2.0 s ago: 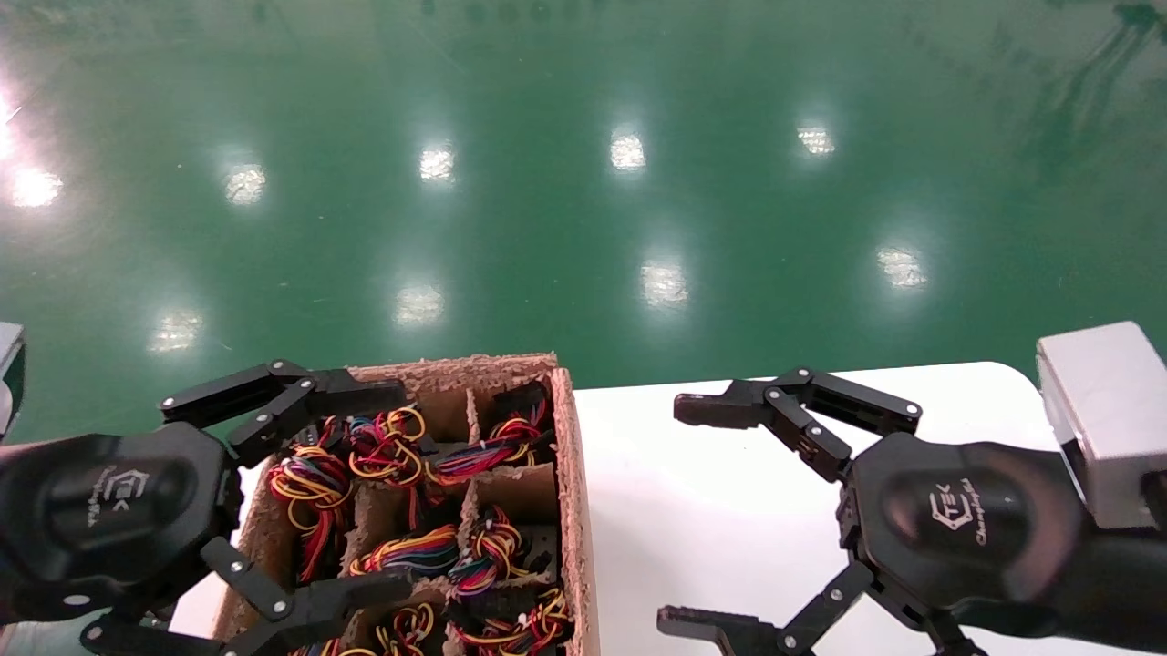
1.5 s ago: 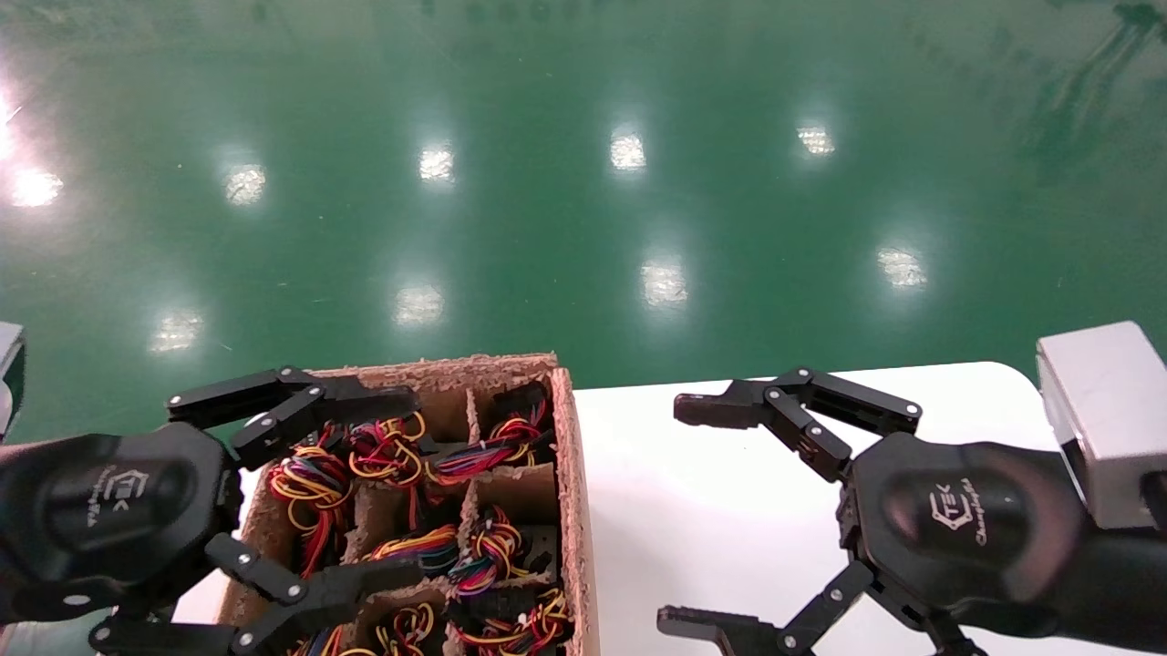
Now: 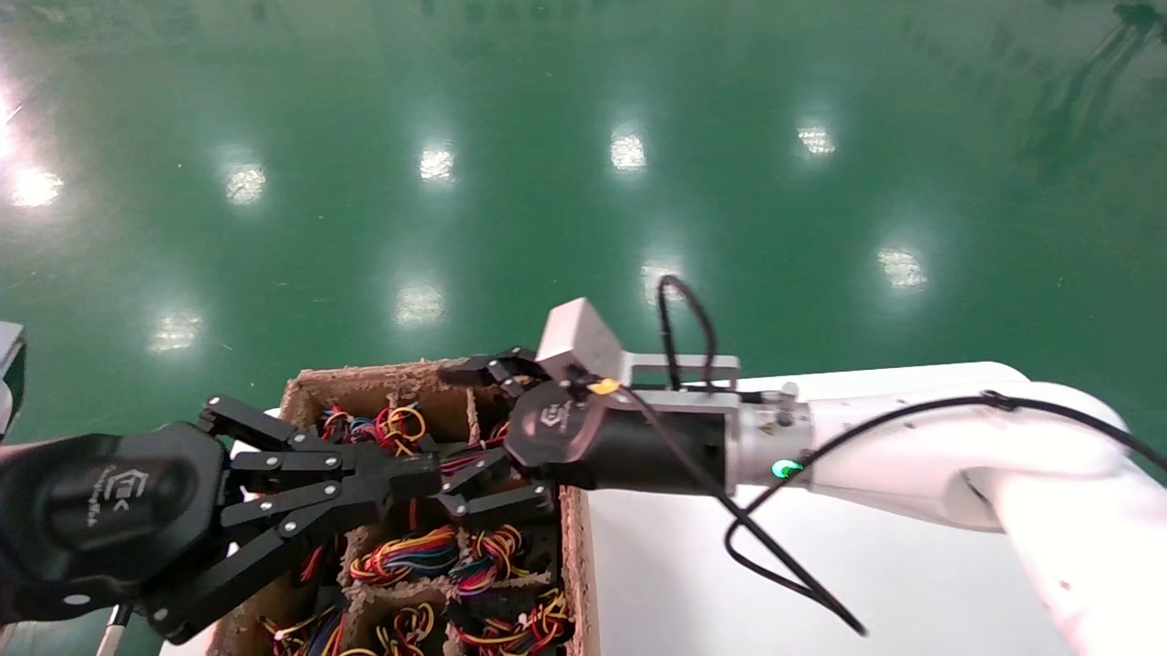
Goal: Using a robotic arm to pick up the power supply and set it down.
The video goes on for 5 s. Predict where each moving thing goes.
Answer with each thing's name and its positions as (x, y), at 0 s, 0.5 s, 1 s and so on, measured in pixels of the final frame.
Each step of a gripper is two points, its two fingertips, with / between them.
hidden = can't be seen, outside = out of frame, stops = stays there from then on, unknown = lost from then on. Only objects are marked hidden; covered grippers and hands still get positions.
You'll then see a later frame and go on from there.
robot's right gripper: (410, 485)/(448, 398) (378, 492)/(417, 413) (373, 477)/(405, 421) (377, 446)/(392, 423) (378, 431)/(382, 424) (375, 461)/(377, 457) (389, 463)/(398, 448) (391, 484)/(414, 438) (397, 494)/(427, 431) (396, 485)/(420, 438) (402, 467)/(413, 446)

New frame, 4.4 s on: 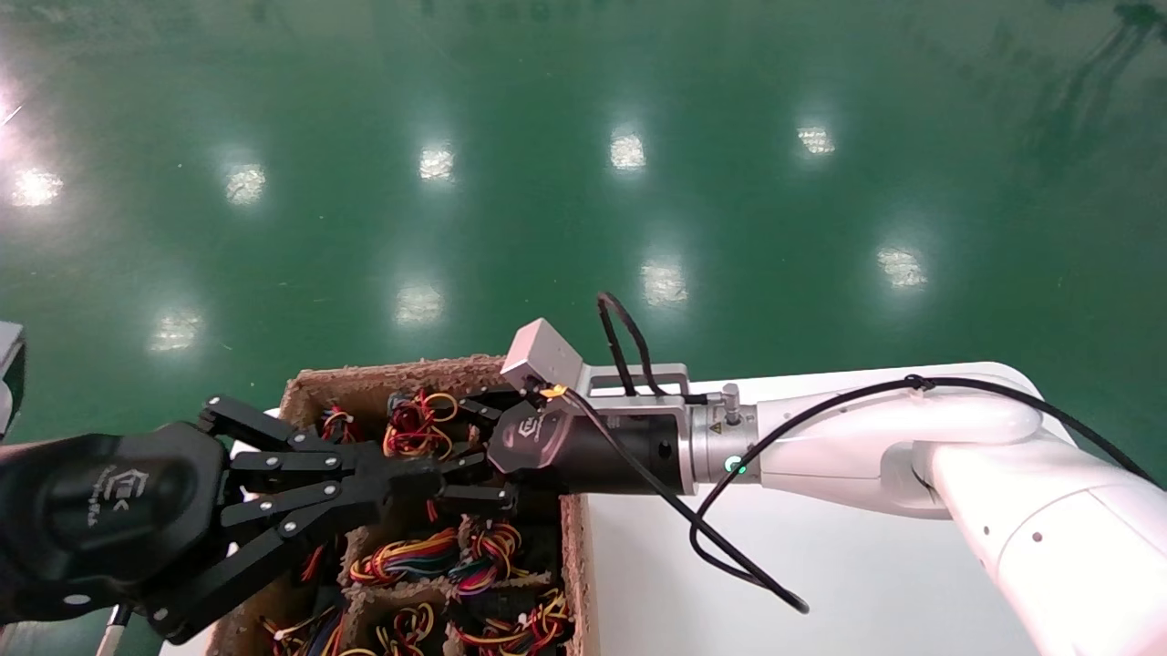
grey power supply with coloured cables: (423, 459) (423, 458) (425, 423) (423, 373) (452, 261) (618, 207) (880, 324) (1076, 417) (1007, 415) (937, 412) (921, 413)
robot's right gripper: (396, 487)/(422, 435) (401, 472)/(414, 447) (395, 422)/(403, 406) (371, 286)/(380, 269) (382, 32)/(393, 13) outside (1040, 156)/(1054, 146) (1126, 283)/(1141, 275) (1012, 297)/(1024, 291) (979, 312)/(990, 306) (973, 332)/(983, 327)

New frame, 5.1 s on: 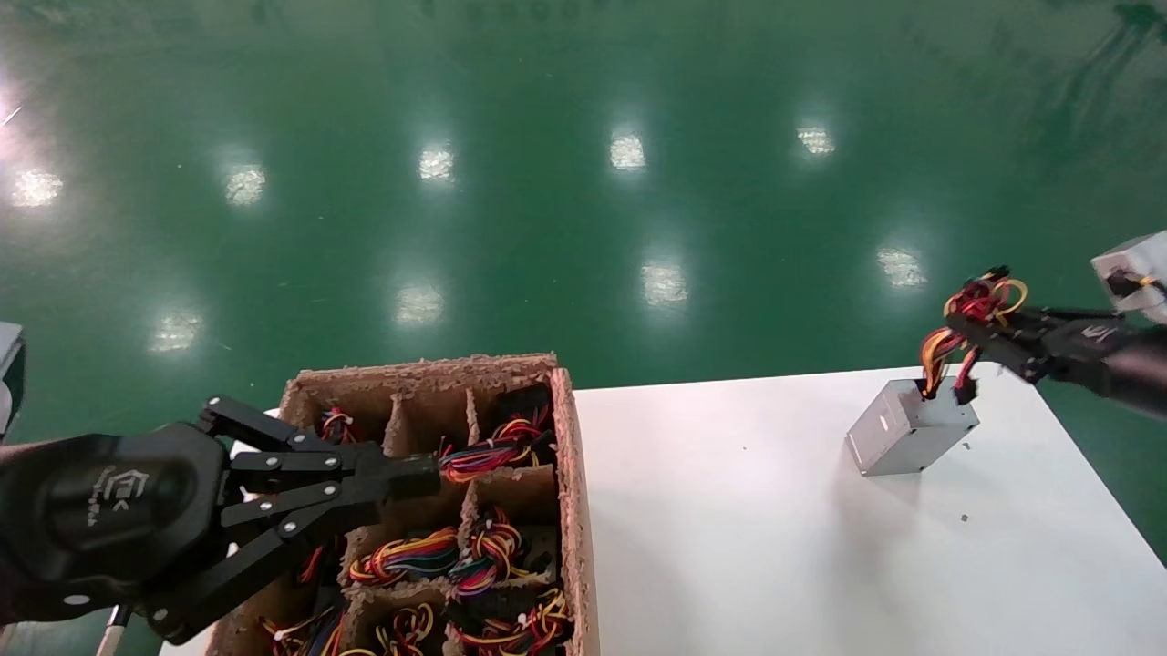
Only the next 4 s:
robot's left gripper: (368, 490)/(368, 482) (368, 490)/(368, 482) (368, 490)/(368, 482) (368, 490)/(368, 482) (368, 490)/(368, 482) (368, 490)/(368, 482) (368, 492)/(368, 481) (366, 510)/(365, 465) (353, 548)/(352, 437)
robot's right gripper: (971, 337)/(982, 331) (966, 344)/(983, 335) (963, 321)/(1000, 299) (973, 274)/(1031, 238) (942, 235)/(1004, 188) (840, 273)/(887, 218) (763, 336)/(798, 262) (706, 448)/(729, 339) (673, 600)/(685, 440)

